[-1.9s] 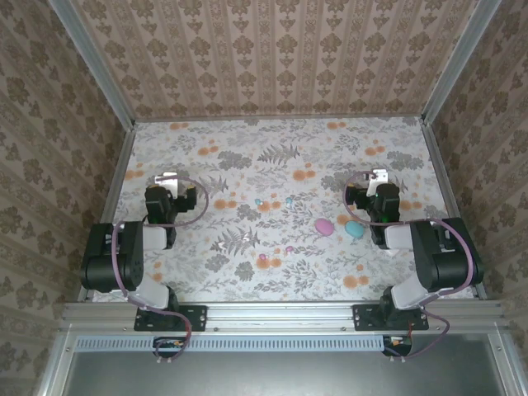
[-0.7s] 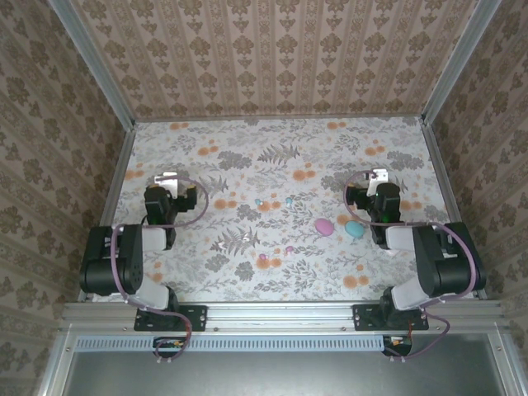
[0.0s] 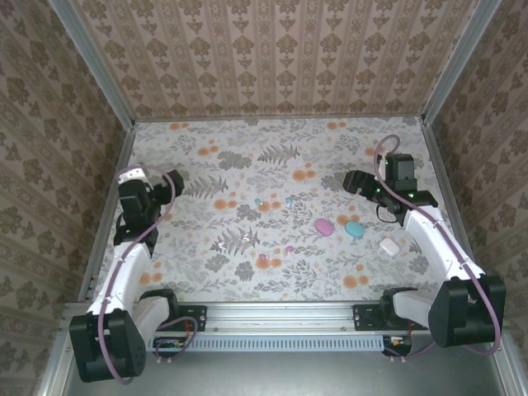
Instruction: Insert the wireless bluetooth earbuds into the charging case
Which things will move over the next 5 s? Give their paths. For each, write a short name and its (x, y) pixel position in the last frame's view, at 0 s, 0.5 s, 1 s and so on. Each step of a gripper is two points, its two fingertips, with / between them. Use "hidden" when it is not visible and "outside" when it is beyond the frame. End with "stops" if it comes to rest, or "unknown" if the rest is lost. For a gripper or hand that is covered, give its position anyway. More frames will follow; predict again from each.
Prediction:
pink charging case: (324, 227) (324, 227) (324, 227) (324, 227) (324, 228) hidden (299, 186) (294, 184) (290, 176) (287, 168) (288, 162)
robot's left gripper: (148, 186)/(173, 173) (214, 192)/(240, 192) (215, 195)/(241, 196) (216, 193)/(243, 194) (216, 191)/(243, 193) (216, 191)/(243, 193) (246, 173)/(262, 171) (278, 178)/(289, 178) (289, 179)/(295, 180) (285, 172)/(289, 171) (282, 160)/(284, 157)
robot's right gripper: (348, 180)/(372, 188) (329, 206)/(344, 212) (314, 223)/(333, 224) (311, 229)/(327, 226) (312, 232)/(326, 227) (313, 229)/(324, 225) (297, 193)/(305, 184) (289, 191)/(295, 180) (288, 189)/(294, 178) (290, 191)/(300, 175) (291, 178)/(302, 160)

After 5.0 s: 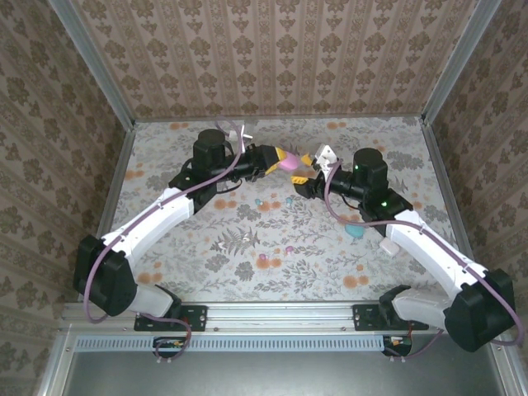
pink charging case: (288, 162) (288, 161) (289, 160) (288, 160) (289, 159) (288, 161) (287, 169) stops
robot's left gripper: (282, 160)/(284, 157) (283, 158)/(285, 155) (282, 158)/(284, 155) (282, 158)/(284, 155) (279, 161)/(285, 153) (256, 160)/(268, 180) (272, 169)/(278, 189) (278, 169)/(281, 186) (280, 170)/(283, 185) (283, 171)/(286, 185) (284, 172)/(286, 183)
robot's right gripper: (291, 177)/(301, 160) (286, 166)/(291, 153) (287, 171)/(293, 157) (287, 170)/(294, 155) (290, 166)/(294, 156) (291, 168)/(294, 159) (291, 177)/(292, 169) stops

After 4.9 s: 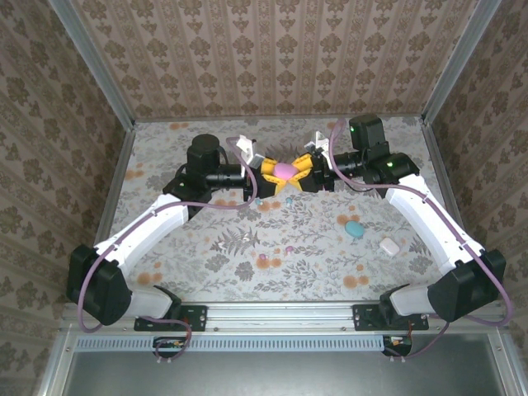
pink charging case: (285, 172) (282, 164) (279, 157) (278, 154) (278, 154) (266, 153) (248, 159) (242, 164) stops
robot's left gripper: (284, 172)/(286, 183) (283, 168)/(285, 177) (276, 157)/(280, 165) (277, 156)/(281, 164) (278, 160)/(282, 168) (266, 159)/(272, 167) (244, 165)/(251, 172) (240, 170)/(247, 178) stops
robot's right gripper: (290, 180)/(290, 171) (289, 176)/(293, 161) (287, 165)/(294, 158) (284, 161)/(291, 157) (283, 149)/(291, 145) (302, 149)/(312, 147) (291, 232)/(300, 233) (286, 252)/(296, 253) (277, 244)/(286, 245) stops

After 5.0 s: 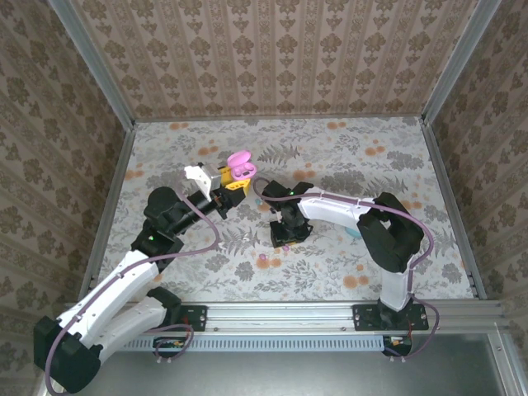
pink charging case: (242, 166) (243, 166) (243, 166) (244, 167) (247, 167) (258, 170) (266, 172) (271, 173) (274, 175) stops
robot's left gripper: (240, 171)/(247, 179) (241, 171)/(248, 179) (242, 172)/(249, 179) (243, 172)/(249, 180) (245, 173)/(252, 180) (255, 175)/(261, 181) (266, 180)/(271, 187) (271, 180)/(275, 188) stops
robot's right gripper: (279, 246)/(289, 244) (280, 248)/(290, 246) (282, 247)/(291, 245) (285, 246)/(291, 244) (288, 241)/(293, 239) (301, 194)/(306, 194) (285, 172)/(290, 172) (278, 177)/(283, 176) stops

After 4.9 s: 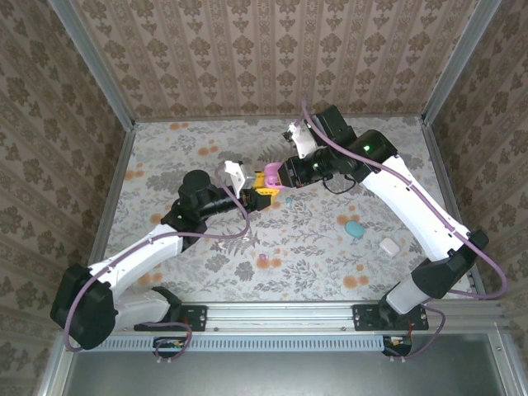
pink charging case: (275, 176) (275, 176) (275, 176) (274, 174) (266, 169) (236, 169) (227, 172) (226, 173) (228, 173) stops
pink earbud: hidden hidden hidden hidden (271, 175) (242, 176) (233, 180) stops
robot's left gripper: (274, 181)/(278, 190) (274, 181)/(278, 190) (274, 181)/(278, 190) (274, 179)/(278, 188) (266, 173)/(271, 181) (231, 171)/(239, 179) (225, 177)/(233, 186) stops
robot's right gripper: (280, 179)/(285, 177) (279, 179)/(285, 178) (278, 181)/(285, 178) (279, 177)/(289, 174) (302, 174)/(312, 175) (271, 240)/(280, 241) (257, 257)/(266, 255) (258, 257)/(267, 255) (260, 256)/(268, 253) stops

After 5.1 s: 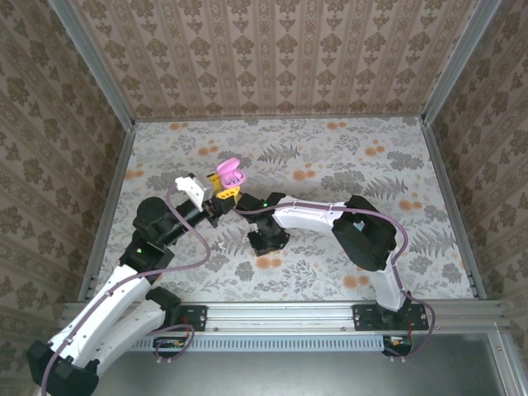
pink charging case: (231, 173) (250, 173) (269, 173) (277, 173) (277, 173) (278, 172) (279, 172) (278, 172) (278, 171) stops
robot's left gripper: (229, 178)/(237, 186) (248, 178)/(255, 186) (272, 180)/(277, 188) (276, 179)/(282, 187) (274, 175)/(281, 183) (275, 176)/(282, 184) (275, 175)/(282, 184) (274, 175)/(281, 183) stops
robot's right gripper: (263, 253)/(268, 251) (292, 200)/(297, 200) (288, 176)/(293, 176) (272, 177)/(278, 178) (271, 176)/(277, 176) stops

